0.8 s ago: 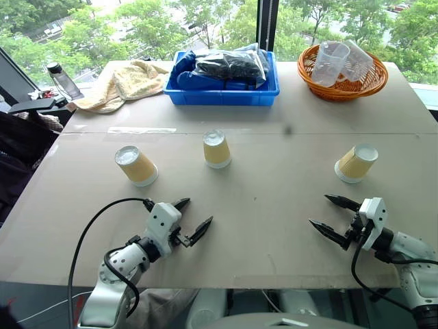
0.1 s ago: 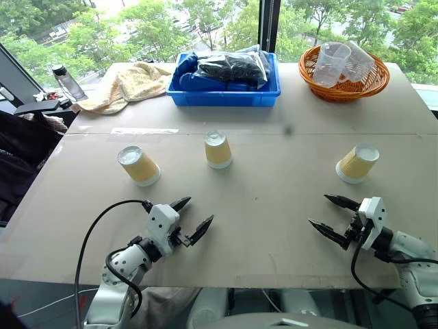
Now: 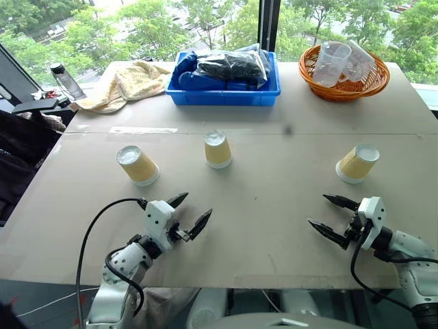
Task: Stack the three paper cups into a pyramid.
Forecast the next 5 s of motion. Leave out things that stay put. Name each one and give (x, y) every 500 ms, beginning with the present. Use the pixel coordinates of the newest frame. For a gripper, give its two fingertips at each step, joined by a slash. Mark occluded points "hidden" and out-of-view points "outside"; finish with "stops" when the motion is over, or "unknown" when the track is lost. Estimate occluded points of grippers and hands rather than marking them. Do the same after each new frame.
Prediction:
yellow paper cup: (138, 166) (138, 164) (136, 163) (163, 165) (216, 182) (240, 192) (238, 192) (234, 193) (229, 193) stops
yellow paper cup: (218, 149) (218, 149) (217, 148) (219, 147) (220, 147) (220, 147) (218, 147) (213, 147) (206, 147) (203, 148) (202, 148)
yellow paper cup: (357, 164) (358, 164) (358, 163) (359, 163) (360, 163) (360, 163) (358, 162) (353, 160) (346, 156) (343, 154) (342, 154)
left gripper: (188, 193)/(212, 209) (130, 172)/(163, 177) (114, 157)/(149, 156) (147, 154)/(176, 156) (207, 165)/(228, 179) (223, 151)/(244, 173) (187, 136)/(213, 155) (153, 143)/(179, 162) (127, 154)/(150, 179) (116, 159)/(138, 186) (112, 160)/(134, 186)
right gripper: (322, 195)/(307, 219) (301, 176)/(290, 208) (292, 165)/(281, 199) (299, 165)/(286, 198) (318, 177)/(306, 210) (327, 178)/(315, 211) (322, 164)/(307, 195) (286, 146)/(270, 176) (231, 128)/(217, 155) (204, 123)/(190, 148) (199, 127)/(185, 149)

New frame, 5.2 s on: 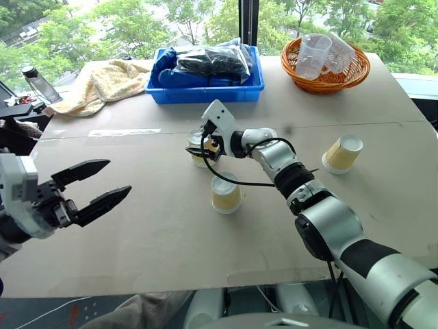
yellow paper cup: (202, 148) (231, 142) (259, 154) (262, 172) (265, 190) stops
yellow paper cup: (342, 154) (346, 155) hidden hidden (352, 156) (348, 155) (348, 154) (340, 150) (274, 166) (252, 174) (250, 171)
left gripper: (110, 161)/(131, 186) (137, 161)/(152, 190) (163, 157)/(172, 192) (177, 155)/(182, 191) (191, 153)/(192, 191) (223, 141)/(222, 176) (233, 141)/(231, 175) (229, 139)/(228, 174) (203, 151)/(203, 184) (193, 152)/(193, 186) (193, 152)/(194, 186)
right gripper: (198, 129)/(185, 149) (231, 123)/(218, 143) (262, 132)/(249, 154) (268, 149)/(257, 175) (273, 165)/(264, 197) (364, 137)/(333, 155) (366, 143)/(337, 150) (356, 139)/(333, 146) (289, 146)/(270, 169) (265, 150)/(248, 182) (260, 146)/(245, 183)

